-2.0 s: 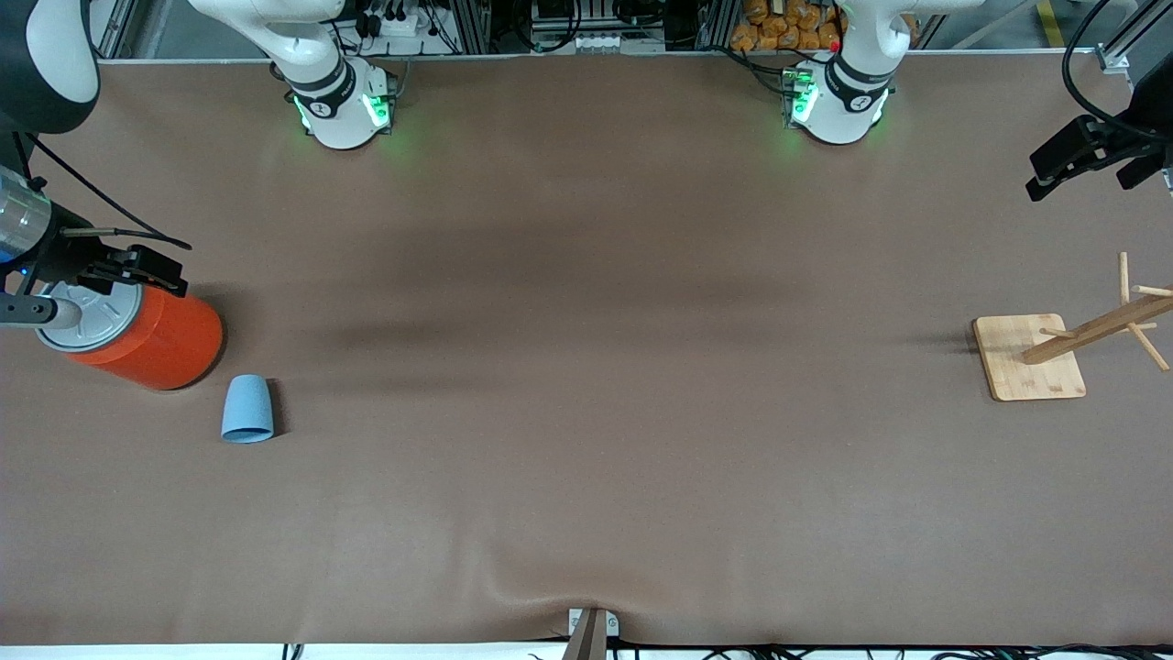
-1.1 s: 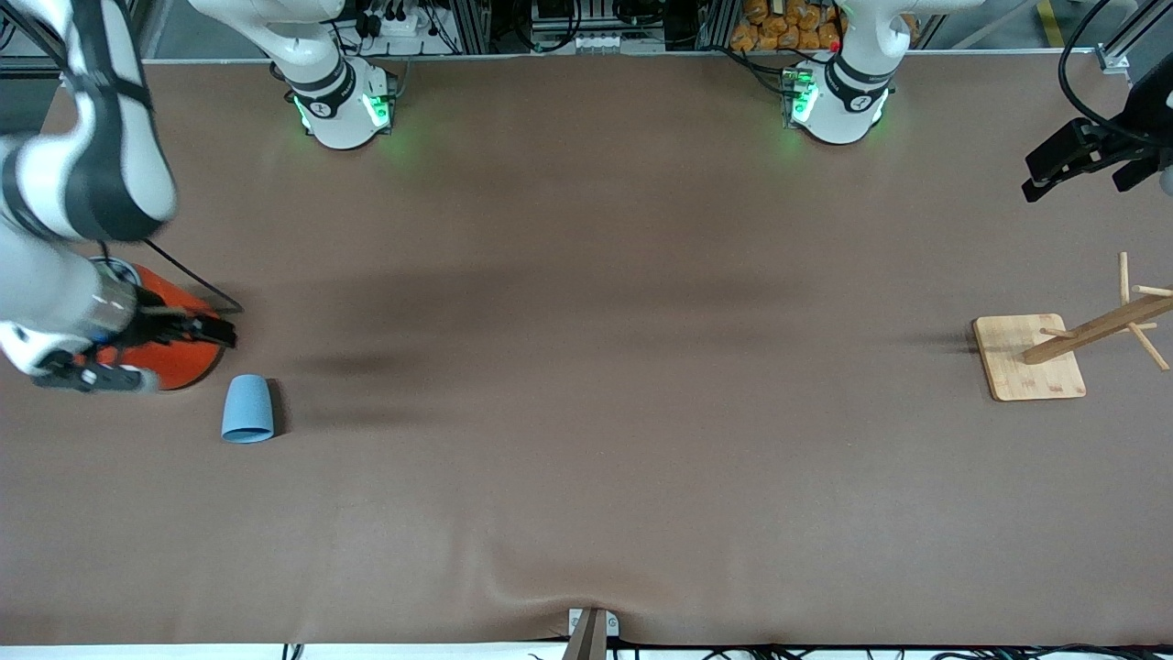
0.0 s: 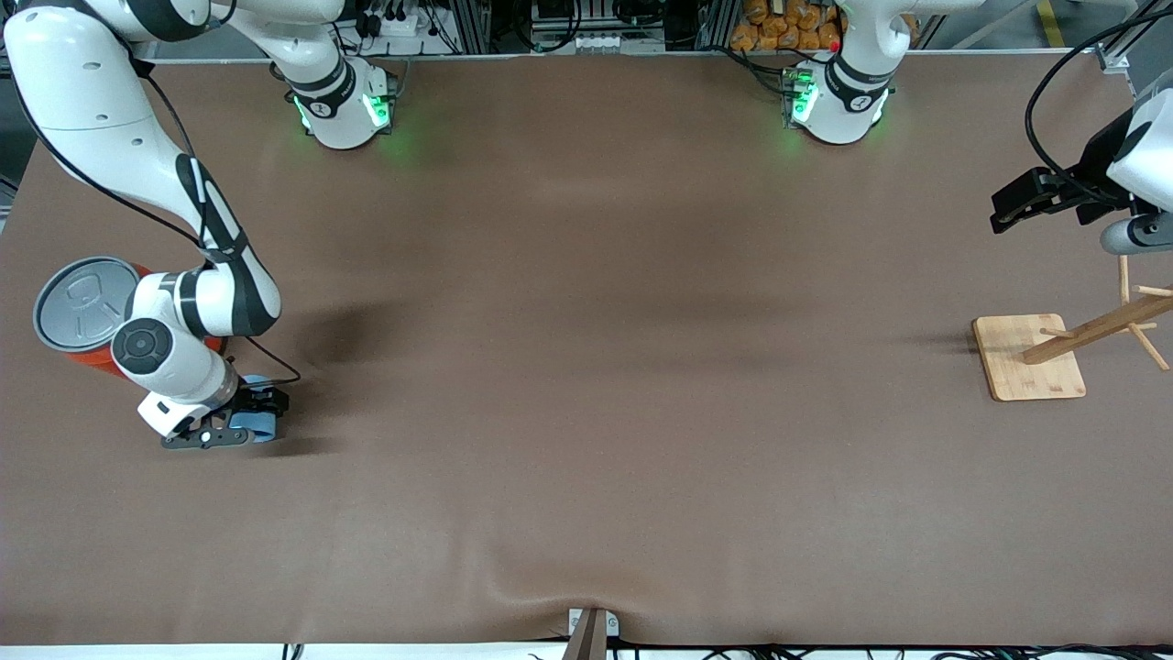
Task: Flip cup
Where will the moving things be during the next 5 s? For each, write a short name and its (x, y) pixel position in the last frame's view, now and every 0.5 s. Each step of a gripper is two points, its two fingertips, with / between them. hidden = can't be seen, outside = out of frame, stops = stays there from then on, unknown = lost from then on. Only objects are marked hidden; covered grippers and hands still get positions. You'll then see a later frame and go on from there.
light blue cup: (251, 412) (268, 426) (328, 447) (418, 403) (509, 358) (555, 330) (551, 324) stops
robot's left gripper: (997, 227)/(1075, 218) (1000, 228)/(1078, 218) (997, 234)/(1073, 224) (977, 247)/(1051, 238) (895, 289)/(946, 282) (802, 335)/(840, 325) (708, 344)/(745, 335) (638, 339)/(673, 328) (596, 325)/(624, 315) (593, 322)/(613, 318) (576, 319)/(594, 316)
robot's right gripper: (226, 413)/(276, 410) (243, 430)/(286, 423) (304, 459)/(342, 433) (422, 428)/(443, 391) (526, 362)/(532, 324) (520, 356)/(529, 309) (418, 360)/(445, 310) (242, 390)/(290, 348) (181, 313)/(247, 293) (139, 277)/(208, 276) (102, 248)/(176, 247)

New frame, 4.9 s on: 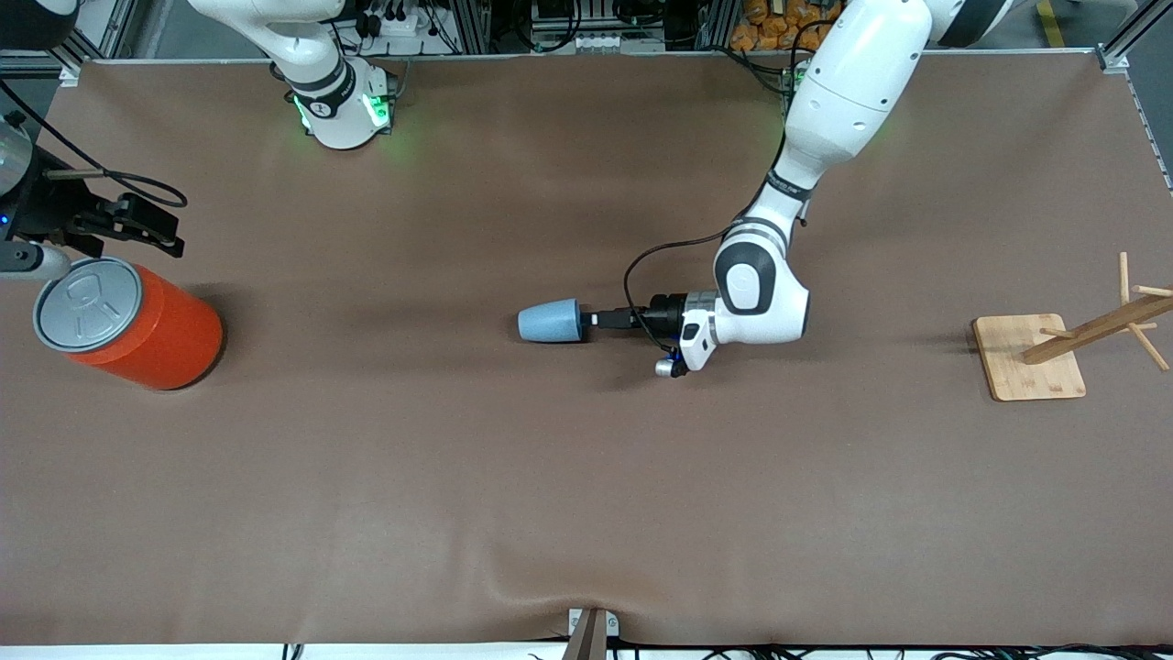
light blue cup: (550, 321) (550, 321) (550, 321) (558, 328) (587, 352) (695, 389) (845, 400) (893, 389) (881, 390) stops
robot's left gripper: (580, 320)/(598, 317) (570, 316)/(587, 313) (559, 320)/(573, 316) (555, 323)/(557, 322) (573, 353)/(574, 353) (679, 393)/(680, 392) (851, 409)/(853, 408) (884, 392)/(886, 391) (872, 392)/(880, 389) (872, 401)/(913, 391) (947, 373)/(1010, 366)
robot's right gripper: (105, 251)/(178, 251) (83, 238)/(157, 237) (85, 239)/(157, 238) (86, 252)/(159, 252) (69, 255)/(146, 257) stops

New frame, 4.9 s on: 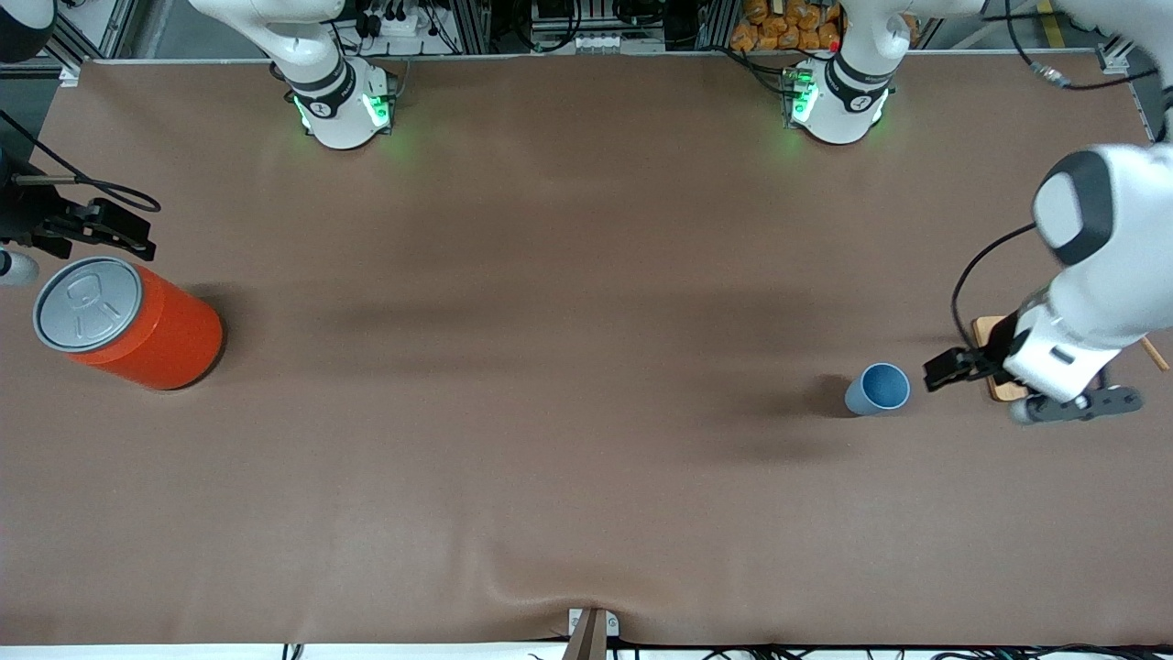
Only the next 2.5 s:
robot's left gripper: (931, 386)/(992, 380) (1017, 298)/(1095, 290) (1025, 251)/(1109, 245) (1013, 239)/(1097, 235) (1003, 203)/(1084, 200) (1017, 198)/(1098, 192)

